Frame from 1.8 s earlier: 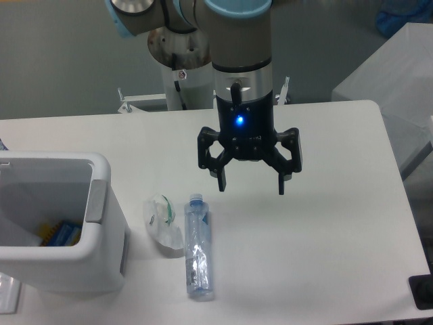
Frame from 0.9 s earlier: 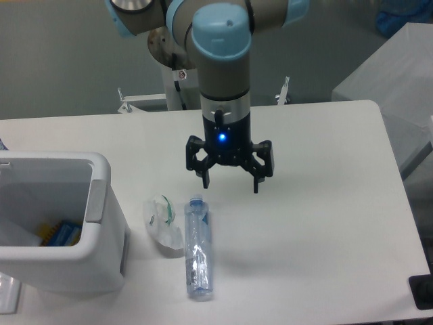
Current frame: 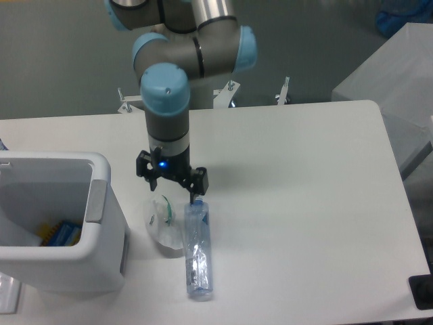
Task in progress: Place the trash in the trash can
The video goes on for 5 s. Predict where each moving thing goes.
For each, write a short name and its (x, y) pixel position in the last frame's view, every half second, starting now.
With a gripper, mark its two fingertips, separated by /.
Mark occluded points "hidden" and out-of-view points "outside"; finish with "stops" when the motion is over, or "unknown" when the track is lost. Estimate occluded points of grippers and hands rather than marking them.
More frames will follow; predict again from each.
crumpled white plastic wrapper: (164, 224) (164, 225) (163, 227) (162, 233) (172, 235) (179, 234) (142, 213) (104, 192) (39, 190) (35, 205) (46, 222)
gripper: (193, 197)/(157, 187) (179, 210)/(144, 198) (175, 213)/(151, 205) (165, 211)/(165, 211) (173, 209)/(173, 209) (194, 210)/(194, 210) (207, 210)/(207, 210) (123, 147)/(123, 147) (49, 152)/(49, 152) (38, 163)/(33, 161) (64, 170)/(15, 146)

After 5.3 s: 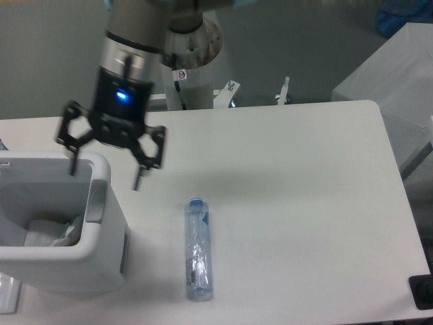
clear plastic bottle: (199, 248) (199, 248) (199, 248) (199, 248) (199, 248) (199, 248) (199, 248) (199, 248) (205, 250) (221, 261) (208, 259)
gripper: (133, 184)/(77, 171) (209, 233)/(159, 231) (228, 258)/(183, 260) (234, 269)/(194, 272) (231, 280)/(192, 283) (224, 282)/(185, 284) (219, 283)/(182, 285) (213, 285)/(188, 286) (213, 284)/(188, 286) (253, 298)/(223, 302) (243, 312)/(201, 310)

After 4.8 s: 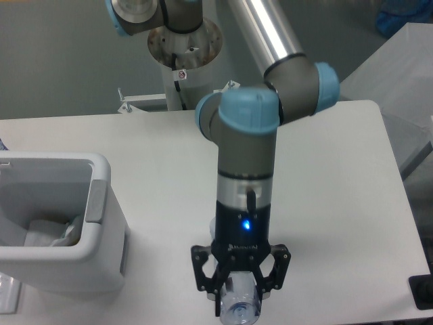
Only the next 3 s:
clear plastic bottle: (231, 272) (179, 243) (113, 227) (45, 212) (33, 212) (44, 214) (71, 211)
gripper: (260, 309)/(223, 311) (203, 289)/(156, 283) (95, 242)/(43, 227) (2, 256)/outside (10, 258)/outside (37, 246)/outside (107, 224)/(43, 203)

